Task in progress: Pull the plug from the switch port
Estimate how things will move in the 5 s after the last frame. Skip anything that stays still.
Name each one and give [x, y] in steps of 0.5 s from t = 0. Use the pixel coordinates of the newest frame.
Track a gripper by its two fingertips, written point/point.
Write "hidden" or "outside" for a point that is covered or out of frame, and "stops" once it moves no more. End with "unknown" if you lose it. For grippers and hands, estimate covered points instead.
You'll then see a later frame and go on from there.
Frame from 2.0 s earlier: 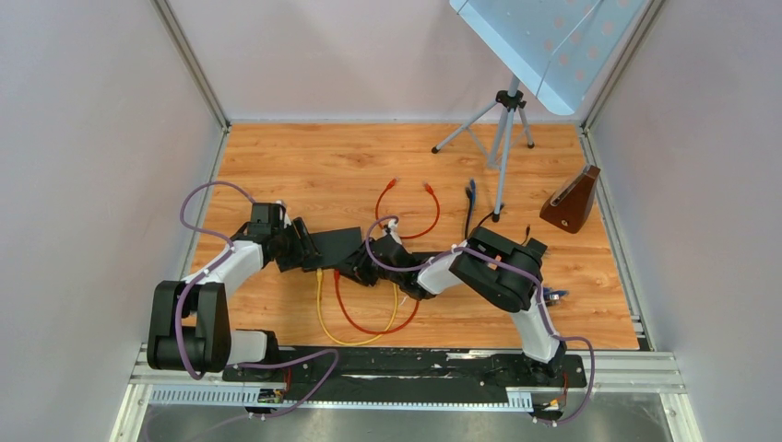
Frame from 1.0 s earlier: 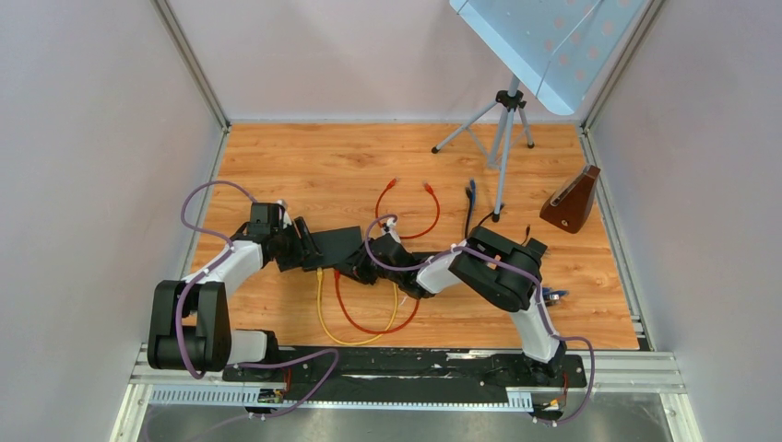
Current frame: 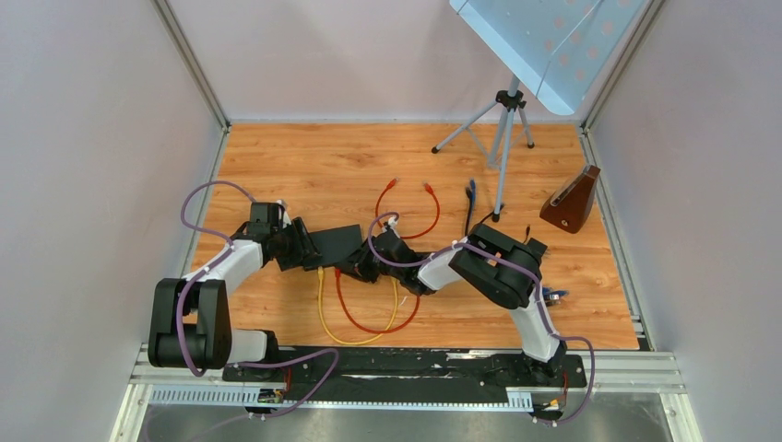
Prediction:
robot's left gripper: [304, 262]/[321, 253] [304, 262]/[322, 252] [305, 262]/[322, 252] [305, 261]/[322, 252] [306, 262]/[322, 253] [306, 262]/[322, 253] [306, 262]/[323, 253] [307, 262]/[323, 253] [304, 261]/[322, 251] [291, 254]/[315, 241] [280, 254]/[308, 238]
robot's right gripper: [339, 265]/[342, 268] [340, 265]/[342, 267] [340, 264]/[344, 268] [341, 264]/[343, 266] [342, 265]/[345, 267] [344, 269]/[346, 270] [345, 273]/[347, 274] [345, 282]/[348, 282] [347, 278]/[360, 276] [356, 319]/[365, 311] [364, 344]/[370, 336]

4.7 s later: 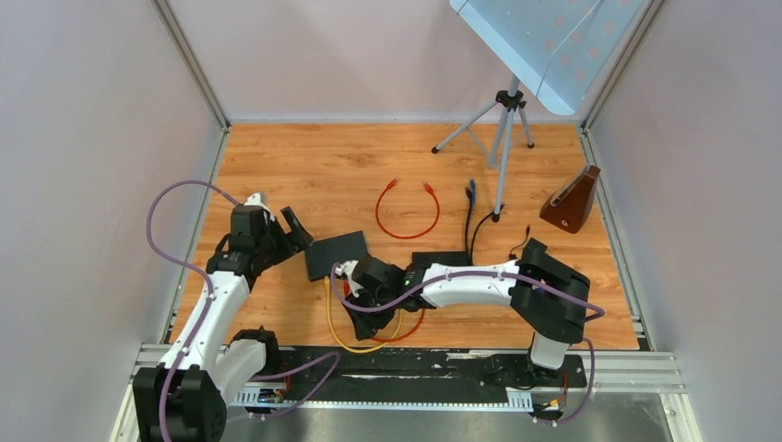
red ethernet cable: [385, 310] [384, 305] [384, 300] [402, 247] [418, 202] [416, 206] stops
robot's left gripper: [284, 252]/[311, 238] [279, 254]/[307, 239] [276, 256]/[304, 239] [276, 257]/[304, 240] [276, 253]/[303, 236] [276, 253]/[302, 236] [281, 257]/[308, 241] [293, 260]/[318, 246] [301, 269]/[321, 256] [304, 263]/[318, 254] [306, 262]/[318, 254]
robot's right gripper: [359, 337]/[368, 328] [365, 342]/[369, 338] [364, 326]/[365, 325] [366, 262]/[367, 261] [384, 193]/[385, 193] [387, 203]/[388, 203] [379, 204]/[388, 206] [365, 247]/[375, 249] [333, 271]/[342, 274] [335, 277]/[343, 280] [332, 277]/[342, 281]

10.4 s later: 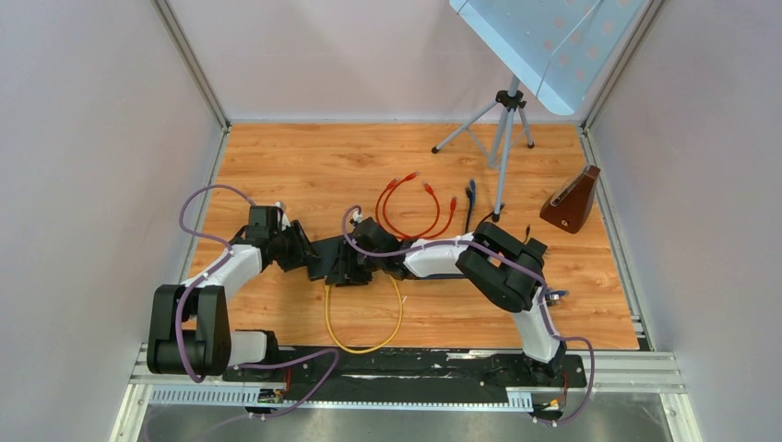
yellow ethernet cable: [364, 313] [364, 313] [364, 314] [364, 315] [364, 315] [364, 314] [361, 309] [358, 291] [377, 241] [409, 196] [421, 202]
robot's left gripper: [307, 262]/[320, 255] [307, 262]/[320, 255] [307, 263]/[320, 256] [306, 266]/[321, 258] [279, 255]/[307, 240] [260, 266]/[289, 246] [255, 268]/[283, 246] [259, 268]/[286, 246] [259, 264]/[286, 242] [269, 265]/[295, 244] [277, 264]/[303, 245]
robot's right gripper: [329, 280]/[340, 282] [329, 276]/[334, 279] [332, 278]/[333, 279] [340, 280]/[342, 281] [339, 296]/[348, 293] [327, 337]/[336, 328] [327, 335]/[332, 328] [344, 323]/[345, 322] [353, 254]/[354, 253] [376, 191]/[377, 191] [394, 201]/[397, 202]

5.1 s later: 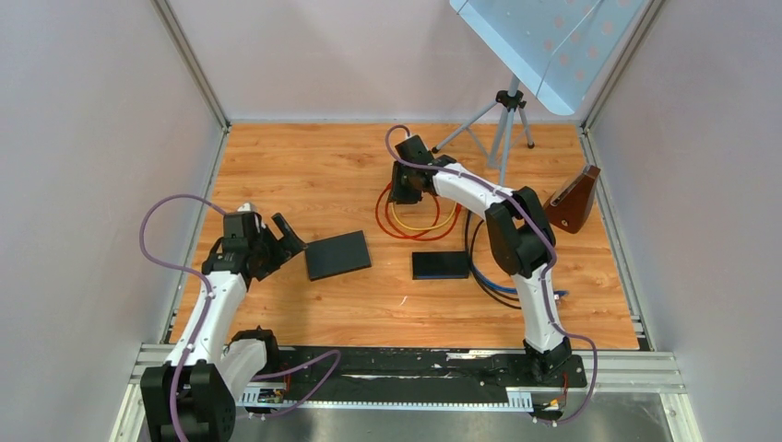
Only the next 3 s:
black network switch: [337, 255] [337, 255] [343, 256] [360, 260] [368, 265] stops
robot's left gripper: [279, 264]/[304, 245] [293, 264]/[315, 247] [311, 259]/[329, 249] [335, 261]/[352, 256] [333, 269]/[354, 261] [310, 252]/[339, 242] [293, 246]/[324, 234]
robot's right gripper: [390, 201]/[398, 202] [366, 229]/[378, 230] [361, 246]/[370, 247] [388, 261]/[396, 262] [393, 250]/[411, 250] [453, 234]/[486, 239] [487, 239]/[521, 256]

